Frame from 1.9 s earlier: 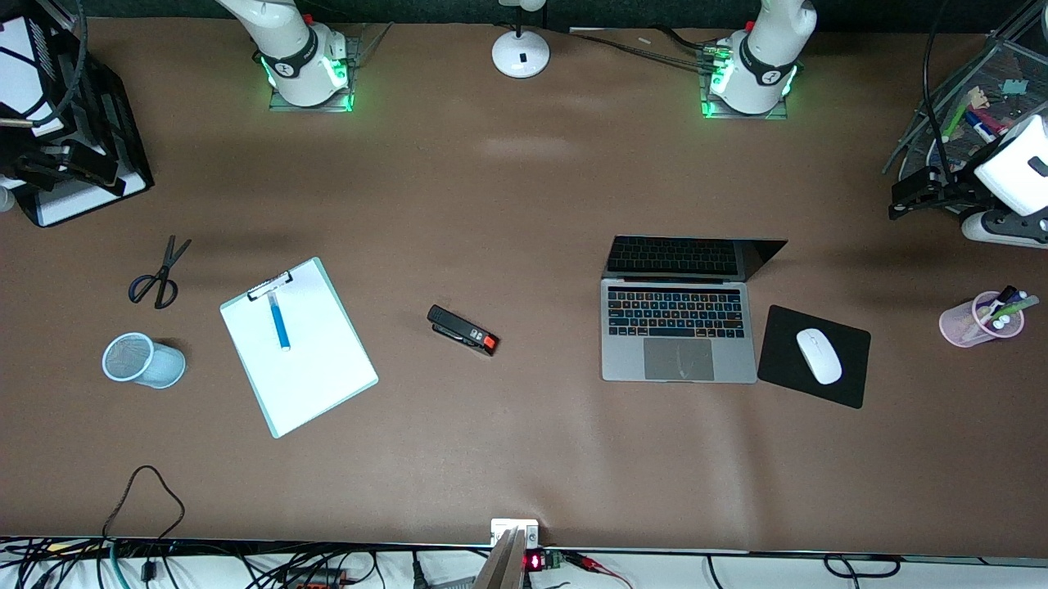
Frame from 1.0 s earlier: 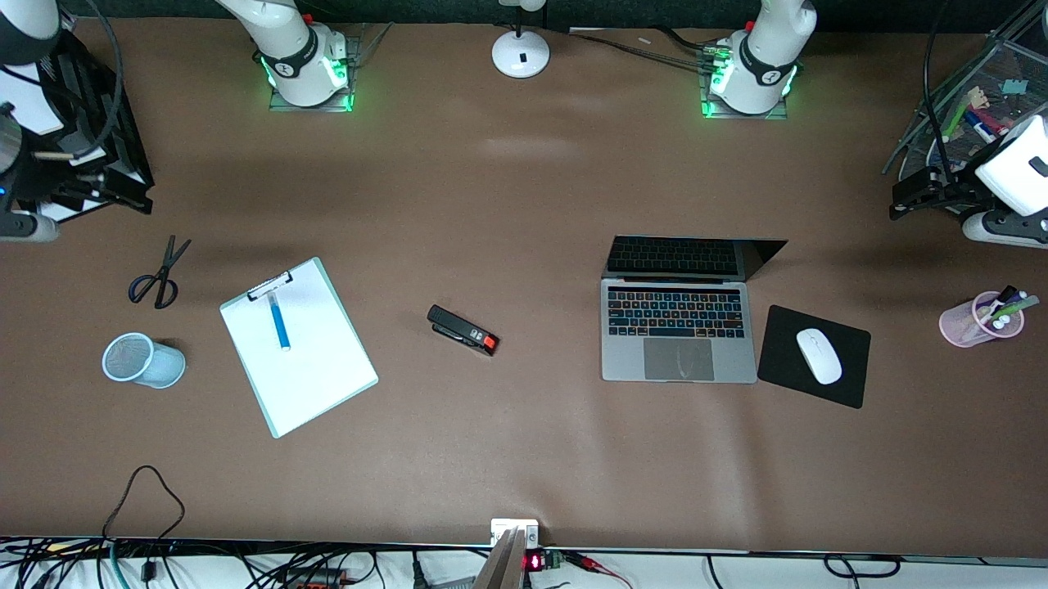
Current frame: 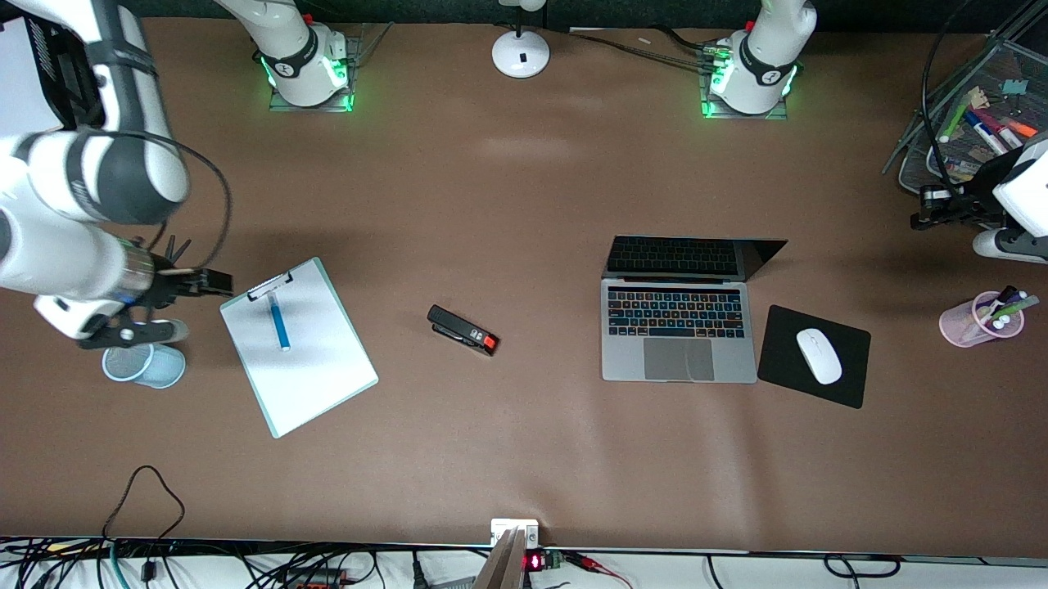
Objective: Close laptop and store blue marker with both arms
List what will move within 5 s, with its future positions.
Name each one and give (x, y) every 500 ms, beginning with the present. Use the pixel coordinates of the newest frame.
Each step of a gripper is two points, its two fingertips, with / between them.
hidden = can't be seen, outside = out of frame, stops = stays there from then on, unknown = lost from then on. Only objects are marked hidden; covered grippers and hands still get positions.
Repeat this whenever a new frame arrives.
blue marker: (278, 321) (278, 321) (278, 321) (278, 321) (278, 321) (278, 321) (278, 321) (278, 321) (278, 321) (276, 323) (261, 333)
gray laptop: (681, 308) (681, 308) (681, 308) (681, 308) (681, 308) (681, 308) (681, 308) (681, 309) (681, 315) (680, 323) (680, 329)
robot's left gripper: (913, 223)/(917, 223) (906, 220)/(909, 220) (880, 206)/(884, 206) (809, 202)/(813, 203) (749, 199)/(751, 199) (721, 194)/(722, 194) (700, 207)/(701, 207) (694, 235)/(695, 235) (704, 251)/(705, 251) (708, 268)/(709, 268) (704, 277)/(705, 277)
robot's right gripper: (174, 298)/(227, 292) (220, 321)/(267, 311) (237, 344)/(281, 329) (247, 351)/(287, 337) (256, 348)/(289, 336) (263, 347)/(288, 338) (268, 347)/(290, 339) (272, 347)/(292, 340) (277, 346)/(288, 342) (278, 346)/(285, 343) (259, 368)/(268, 365)

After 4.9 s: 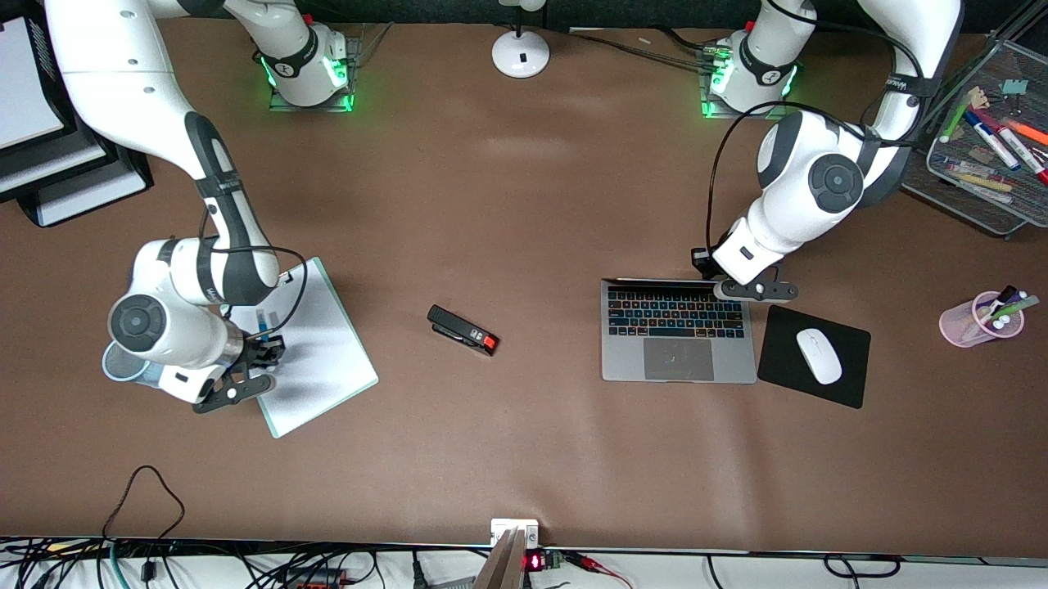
blue marker: (265, 330) (242, 345) (209, 362) (171, 382) (141, 381) (126, 370) (111, 359) (97, 348) (101, 346) stops
robot's left gripper: (705, 275)/(706, 275) (700, 285)/(701, 285) (697, 290)/(698, 290) (694, 300)/(695, 300) (692, 303)/(694, 303) (689, 304)/(690, 304) (689, 304)/(690, 304) (688, 308)/(688, 308) (684, 317)/(685, 317) (680, 326)/(680, 326) (675, 328)/(676, 328)
robot's right gripper: (264, 364)/(273, 361) (238, 377)/(248, 373) (217, 386)/(228, 381) (171, 405)/(182, 398) (144, 396)/(153, 387) (111, 387)/(120, 376) (90, 362)/(97, 351) (92, 351)/(98, 341) (89, 343)/(95, 333) (99, 343)/(104, 333) (102, 346)/(108, 337)

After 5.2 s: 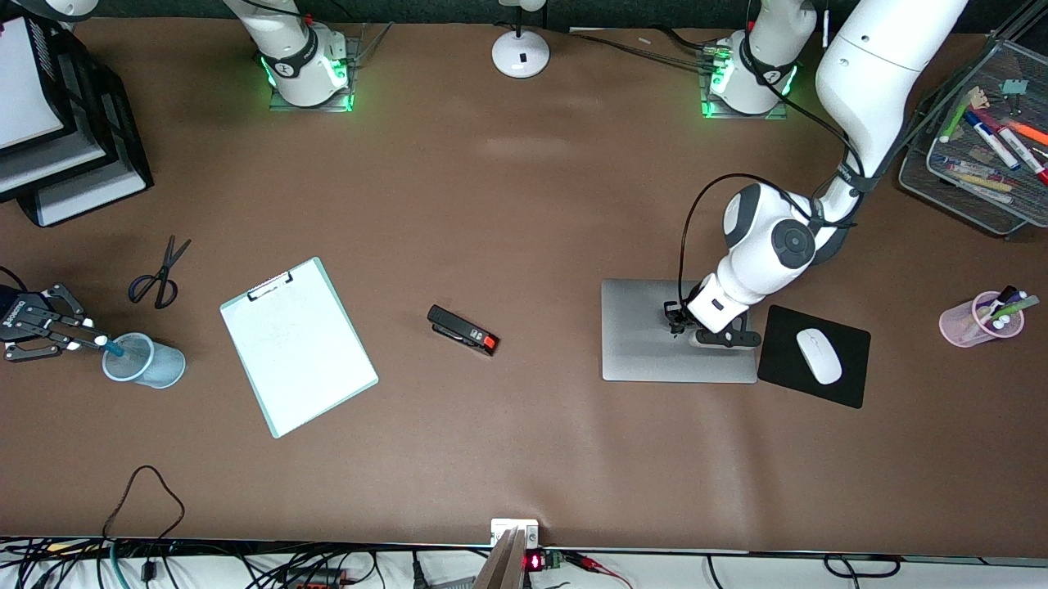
blue marker: (113, 349) (121, 353) (127, 357) (134, 360) (145, 361) (155, 361) stops
robot's left gripper: (675, 327)/(676, 327) (674, 327)/(675, 327) (675, 330)/(677, 330) (697, 303)/(702, 304) (729, 275)/(762, 279) (754, 276)/(803, 286) (767, 269)/(818, 279) (788, 254)/(842, 267) (849, 218)/(908, 233) (864, 196)/(928, 211) (888, 210)/(951, 215)
robot's right gripper: (107, 347)/(113, 338) (115, 351)/(120, 342) (114, 356)/(120, 348) (127, 356)/(132, 348) (131, 354)/(138, 341) (100, 368)/(123, 324) (63, 367)/(86, 314) (47, 354)/(75, 299) (76, 315)/(118, 270) (105, 281)/(155, 250) (87, 216)/(147, 209)

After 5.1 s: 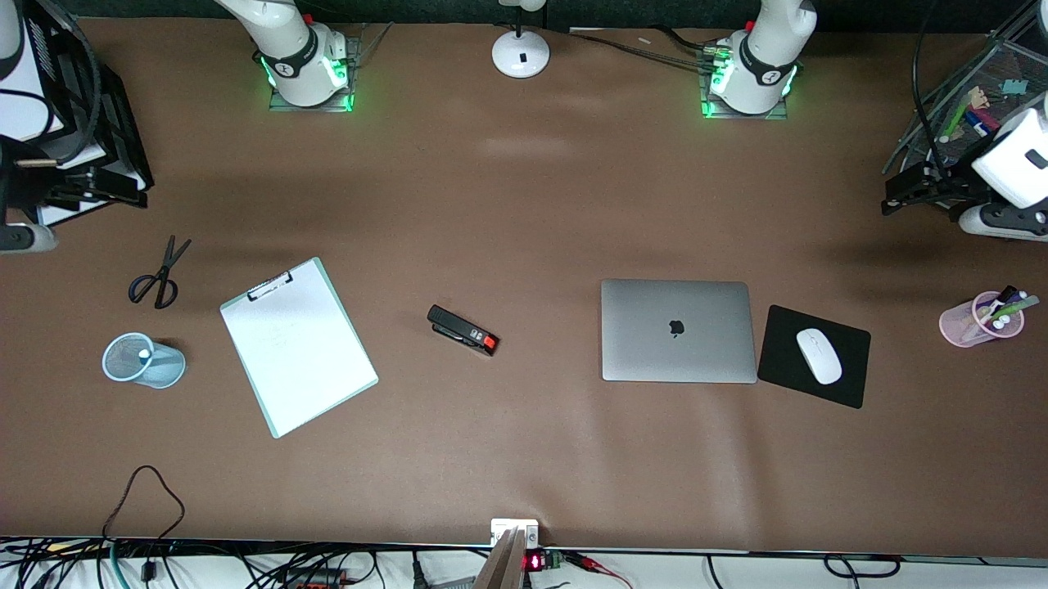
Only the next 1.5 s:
robot's right gripper: (82, 208)/(143, 203) (26, 205)/(90, 211) (33, 200)/(96, 206) (29, 180)/(94, 184)

